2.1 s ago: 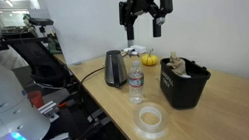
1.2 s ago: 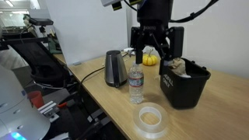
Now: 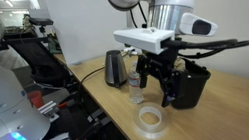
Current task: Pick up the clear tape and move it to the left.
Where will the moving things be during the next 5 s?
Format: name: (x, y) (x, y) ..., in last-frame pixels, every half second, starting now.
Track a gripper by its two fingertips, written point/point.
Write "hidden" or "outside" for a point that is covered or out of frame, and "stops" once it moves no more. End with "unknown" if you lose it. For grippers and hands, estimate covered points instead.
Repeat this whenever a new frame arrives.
clear tape roll: (151, 120) (151, 120) (151, 120) (151, 120) (151, 120) (155, 125) (162, 115) (165, 83) (150, 21) (133, 15) (129, 29)
gripper: (165, 104)/(143, 88) (173, 124)/(151, 107) (174, 132)/(152, 113) (172, 138)/(152, 119) (165, 137)/(155, 125) (166, 138)/(160, 132) outside (196, 93)/(181, 89) (168, 7)/(158, 12) (146, 6)/(140, 9) (139, 28)/(134, 31)

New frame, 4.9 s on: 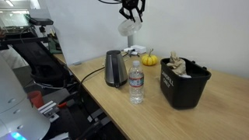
clear tape roll: (130, 26) (126, 37) (124, 39) (109, 40) (102, 45) (98, 51) (93, 58) (94, 62) (94, 64) (94, 67) (94, 67)
gripper: (141, 22)/(136, 24) (136, 36)/(132, 38) (135, 36)/(131, 38) (117, 36)/(113, 38) (111, 40)/(107, 41) (110, 41)/(106, 42) (101, 56)/(98, 56) (102, 60)/(99, 61) (101, 62)/(97, 62) (104, 59)/(96, 60) (112, 42)/(103, 45)

